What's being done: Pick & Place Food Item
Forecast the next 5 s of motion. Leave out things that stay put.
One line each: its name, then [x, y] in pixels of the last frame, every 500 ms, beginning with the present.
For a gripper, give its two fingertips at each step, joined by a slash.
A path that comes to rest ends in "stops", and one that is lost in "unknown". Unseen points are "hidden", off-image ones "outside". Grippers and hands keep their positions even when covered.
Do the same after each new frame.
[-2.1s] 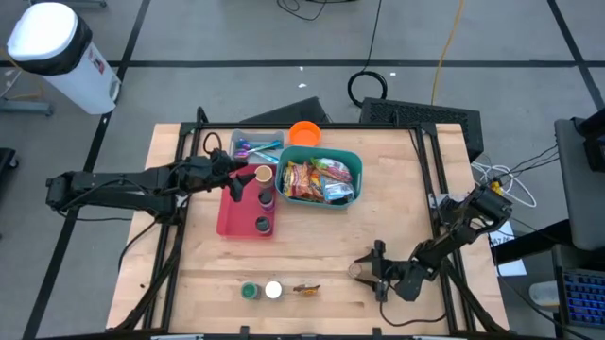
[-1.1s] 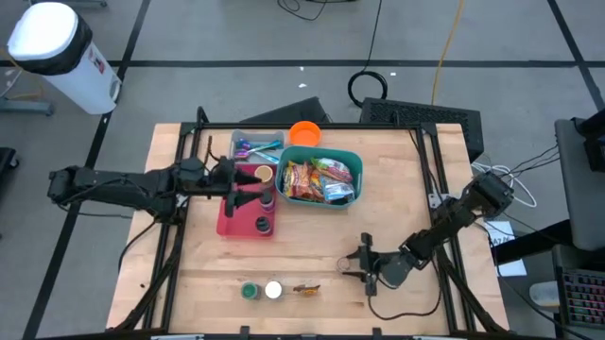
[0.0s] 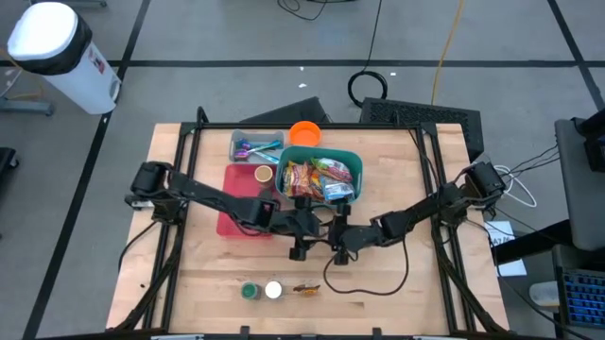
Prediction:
small clear spice jar: [322, 232] [322, 231] [322, 231] [296, 217] [276, 203] [262, 193] [249, 182] [244, 178] stops
robot's left gripper: [321, 221]/[319, 239] [319, 218]/[318, 236] [319, 221]/[318, 234] [312, 211]/[312, 223] [258, 179]/[263, 189] [237, 175]/[244, 181] [240, 174]/[247, 180] [238, 172]/[249, 181] [242, 172]/[256, 183] [242, 171]/[255, 183] [243, 167]/[256, 180]
robot's right gripper: [318, 237]/[319, 226] [317, 237]/[318, 226] [316, 238]/[317, 227] [320, 244]/[321, 228] [326, 245]/[328, 229] [324, 245]/[326, 229] [324, 245]/[326, 229] [324, 245]/[326, 229] [324, 245]/[326, 229] [325, 248]/[327, 232] [331, 266]/[330, 249]

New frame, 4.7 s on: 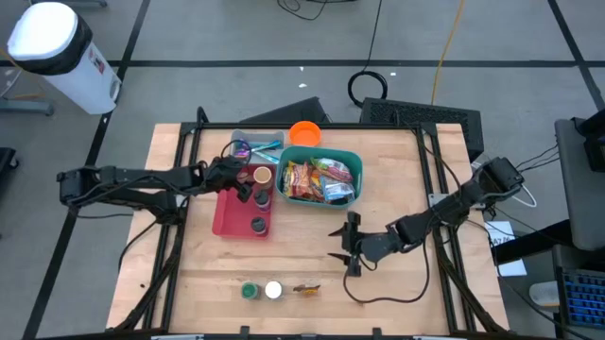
orange food packet: [306, 289] [306, 289] [306, 289] [307, 289] [310, 287] [315, 267] [317, 251] [317, 249] [317, 249] [302, 236] [263, 199]
robot's left gripper: [242, 170]/[255, 183] [245, 167]/[256, 181] [252, 171]/[257, 189] [254, 175]/[256, 195] [255, 176]/[256, 194] [270, 192]/[269, 210] [297, 222]/[293, 247] [317, 229]/[312, 255] [315, 239]/[314, 247] [303, 235]/[303, 235] [255, 194]/[255, 194]
robot's right gripper: [327, 253]/[328, 236] [334, 274]/[333, 256] [322, 292]/[318, 276] [312, 299]/[308, 283] [310, 290]/[310, 289] [318, 263]/[318, 262] [320, 249]/[320, 248] [320, 251]/[320, 249] [320, 251]/[320, 249] [326, 257]/[325, 250] [328, 259]/[328, 251]

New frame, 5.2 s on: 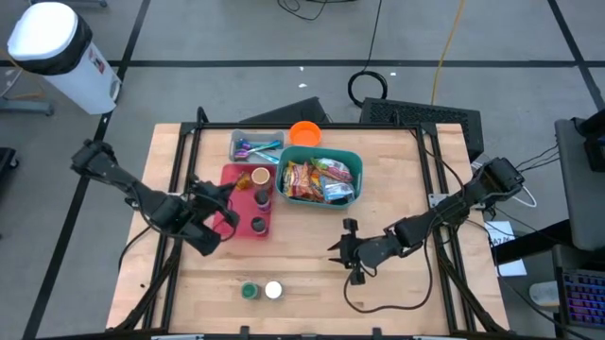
orange food packet: [243, 180] [233, 175] [227, 172] [231, 176] stops
robot's left gripper: [238, 183]/[238, 183] [221, 171]/[221, 171] [222, 171]/[223, 171] [226, 172]/[226, 172] [223, 174]/[229, 176] [221, 175]/[234, 183] [240, 177]/[251, 188] [255, 216]/[255, 233] [249, 262]/[241, 282] [254, 280]/[245, 300] [257, 283]/[249, 302]
robot's right gripper: [328, 259]/[327, 251] [327, 259]/[326, 252] [326, 259]/[326, 252] [326, 259]/[326, 252] [326, 259]/[326, 252] [326, 260]/[325, 252] [314, 278]/[312, 270] stops

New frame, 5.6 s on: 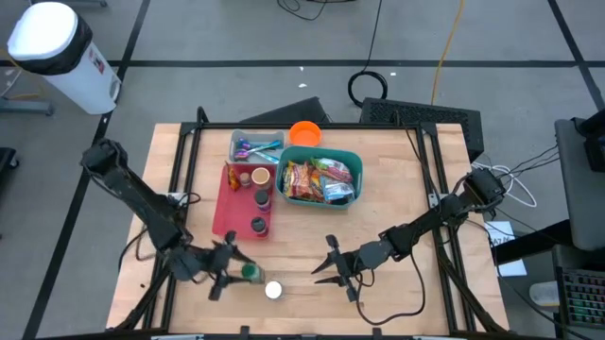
green-lidded spice bottle: [253, 273] [238, 226] [235, 199] [235, 194] stops
robot's left gripper: [256, 269]/[252, 283] [233, 212]/[233, 226] [232, 190]/[238, 200] [229, 185]/[237, 192] [228, 180]/[236, 188] [229, 183]/[237, 190] [230, 182]/[243, 195] [243, 186]/[251, 202] [246, 192]/[252, 209] [247, 192]/[252, 209] [257, 223]/[254, 243]
robot's right gripper: [314, 282]/[312, 274] [314, 282]/[312, 274] [314, 282]/[311, 274] [314, 282]/[311, 274] [314, 282]/[311, 274] [314, 282]/[311, 274] [314, 283]/[311, 275] [299, 296]/[293, 277] [280, 295]/[275, 275] stops

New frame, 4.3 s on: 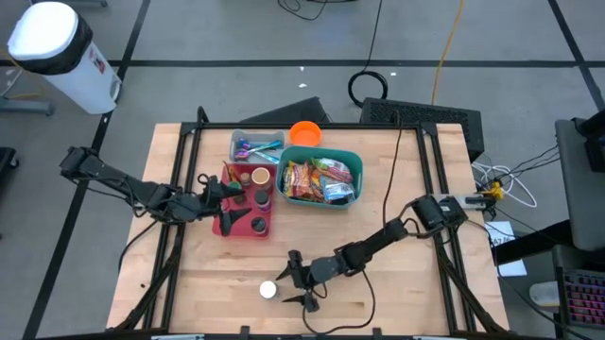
white-lidded spice bottle: [269, 290] [268, 288] [268, 288] [268, 288] [267, 290] [266, 280] [252, 237] [236, 201] [238, 202] [240, 205] [242, 208]
robot's left gripper: [246, 192]/[252, 209] [249, 200]/[254, 216] [261, 251]/[254, 272] [273, 276]/[264, 296] [271, 281]/[264, 299] [273, 279]/[268, 293] [251, 229]/[250, 244] [231, 193]/[237, 203] [233, 194]/[240, 203] [233, 192]/[244, 207] [243, 200]/[248, 224]
robot's right gripper: [281, 300]/[276, 280] [276, 294]/[272, 273] [281, 292]/[277, 271] [298, 287]/[294, 266] [299, 292]/[294, 270] stops

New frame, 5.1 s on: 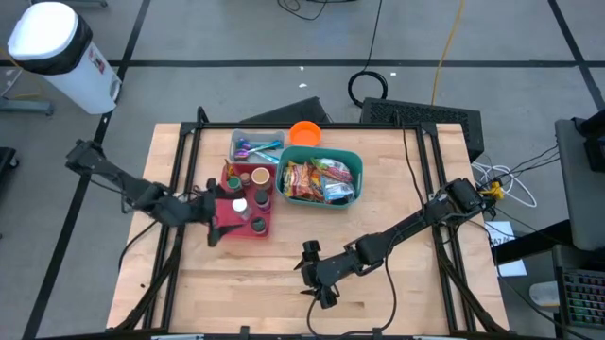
robot's left gripper: [244, 199]/[246, 225] [233, 187]/[233, 216] [221, 183]/[217, 213] [218, 185]/[214, 214] [228, 198]/[220, 226] [236, 204]/[229, 230] [237, 201]/[231, 226] [236, 201]/[231, 227] [237, 201]/[231, 227] [237, 199]/[232, 225] [237, 193]/[234, 220]
robot's right gripper: [299, 292]/[294, 270] [300, 292]/[295, 270] [299, 290]/[295, 268] [310, 295]/[303, 273] [335, 287]/[325, 264] [374, 256]/[364, 234] [371, 229]/[366, 209] [373, 216]/[371, 197] [379, 216]/[377, 197] stops

